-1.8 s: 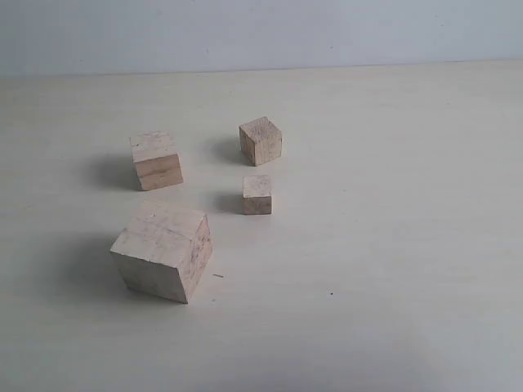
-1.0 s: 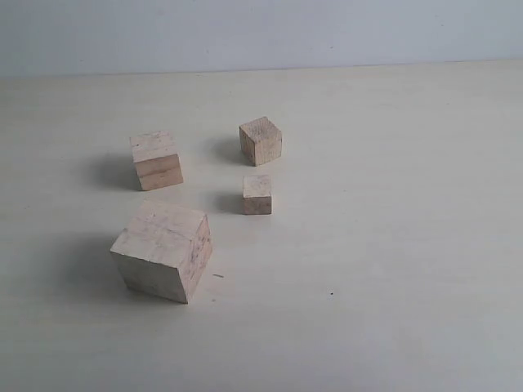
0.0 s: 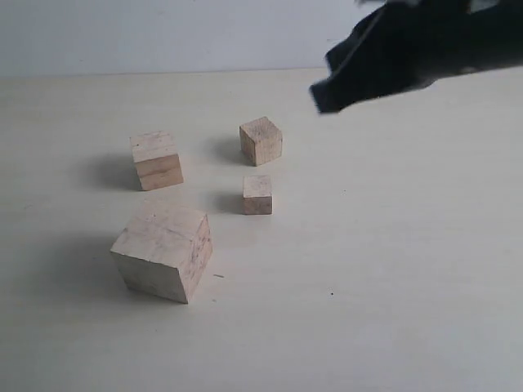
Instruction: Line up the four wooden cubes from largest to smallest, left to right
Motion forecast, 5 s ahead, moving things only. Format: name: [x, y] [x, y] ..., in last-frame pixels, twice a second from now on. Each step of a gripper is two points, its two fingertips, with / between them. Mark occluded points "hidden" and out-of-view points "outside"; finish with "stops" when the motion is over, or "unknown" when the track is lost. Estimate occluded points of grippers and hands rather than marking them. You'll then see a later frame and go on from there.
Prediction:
largest wooden cube: [163, 252] [163, 252] [163, 252] [163, 252] [163, 252] [163, 252] [163, 252] [142, 190] [93, 181] [111, 184] [150, 196]
robot's right gripper: [335, 59]/[335, 58] [228, 107]/[228, 107] [172, 172]/[246, 124] [134, 191]/[209, 146] [121, 221]/[159, 142] [139, 276]/[174, 204] [150, 282]/[175, 223] [134, 225]/[159, 161] [78, 211]/[101, 146] [96, 210]/[112, 153] [158, 219]/[162, 170]

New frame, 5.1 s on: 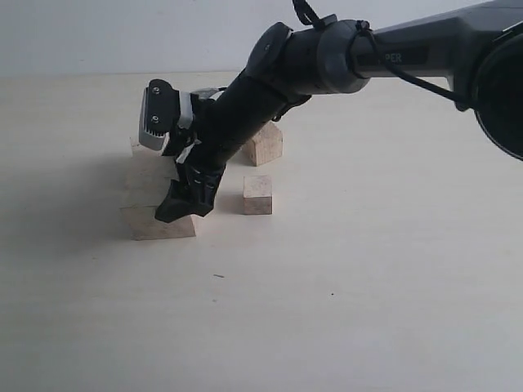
largest wooden cube: [159, 199] [179, 185] [178, 188] stops
second-largest wooden cube: [156, 160] [156, 154] [156, 154] [156, 154] [156, 154] [156, 154] [156, 154] [156, 154] [151, 145] [143, 94] [176, 59]
robot's right gripper: [159, 218]/[163, 170] [181, 207]/[180, 160] [177, 213]/[177, 157] [143, 141]/[166, 86] [99, 69]/[154, 48] [117, 107]/[172, 89] [120, 134]/[173, 118] [125, 149]/[174, 134] [128, 147]/[171, 134] [113, 79]/[156, 56] [147, 52]/[177, 20]

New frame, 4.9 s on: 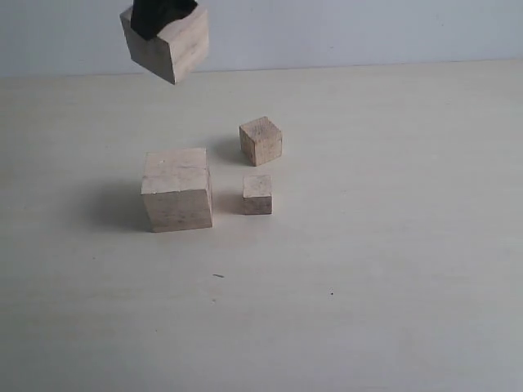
largest wooden cube: [177, 189] [177, 189] [177, 189] [175, 189] [172, 189] [170, 189] stops
second-largest wooden cube: [166, 41] [217, 130] [253, 216] [242, 218] [228, 202] [226, 200] [223, 194] [226, 191] stops
smallest wooden cube: [257, 194] hidden hidden hidden hidden hidden hidden hidden [262, 166] stops
robot's right gripper: [137, 30]/outside [204, 135]/[209, 92] [250, 229]/[243, 193] [237, 226]/[229, 189] [224, 220]/[219, 182] [223, 219]/[218, 181] [219, 209]/[216, 171] [233, 218]/[230, 170] [208, 146]/[222, 95] [231, 93]/[277, 63] [231, 117]/[278, 94]

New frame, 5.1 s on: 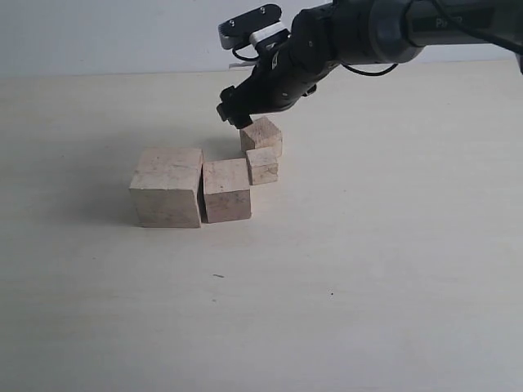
second-largest wooden cube: [226, 190] [226, 190] [226, 190] [226, 190] [226, 190] [226, 190] [226, 190] [226, 190] [226, 190] [219, 190] [213, 190]
second-smallest wooden cube: [261, 140] [261, 140] [264, 140] [272, 108] [281, 149] [282, 174] [280, 189] [279, 205] [270, 195] [260, 193] [254, 196]
robot's right gripper: [231, 118]/[278, 97] [240, 132]/[287, 115] [245, 140]/[284, 126] [253, 114]/[283, 99] [274, 151]/[290, 124] [286, 179]/[295, 150] [298, 170]/[296, 143] [288, 216]/[277, 190] [272, 201]/[264, 173] [259, 199]/[254, 172] [255, 205]/[251, 179]

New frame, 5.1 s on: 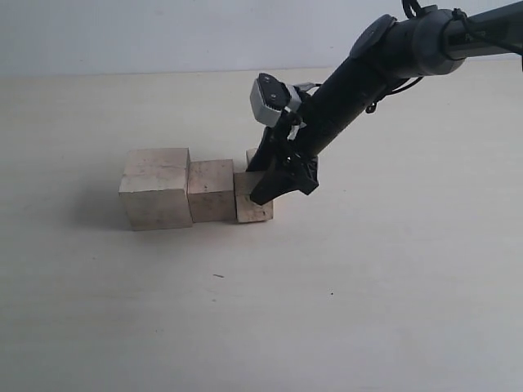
smallest wooden cube: [262, 166] [262, 166] [262, 165] [262, 160] [262, 159] [262, 159] [262, 159] [262, 159] [264, 159] [267, 159] [282, 153]
robot's right gripper: [254, 203]/[251, 178] [254, 198]/[252, 172] [251, 196]/[252, 172] [254, 197]/[256, 169] [241, 150]/[257, 130] [277, 123]/[278, 123] [242, 125]/[263, 122] [234, 144]/[285, 141] [237, 145]/[279, 144] [247, 154]/[276, 153] [257, 98]/[286, 87]

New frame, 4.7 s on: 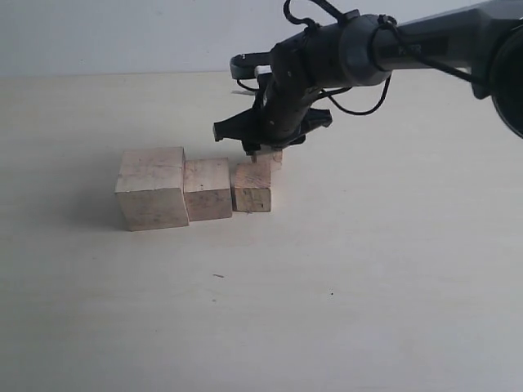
smallest wooden cube: [269, 154] [291, 152] [313, 149] [320, 154] [304, 170] [295, 181] [292, 186] [287, 193] [287, 193] [284, 192] [278, 192]
robot's right gripper: [247, 149]/[276, 145] [304, 73]/[332, 58] [322, 145]/[326, 123] [301, 176]/[302, 154] [290, 184]/[289, 162] [280, 193]/[279, 169] [278, 195]/[277, 170] [277, 191]/[280, 164] [306, 159]/[307, 158] [310, 200]/[310, 200] [299, 193]/[300, 193]

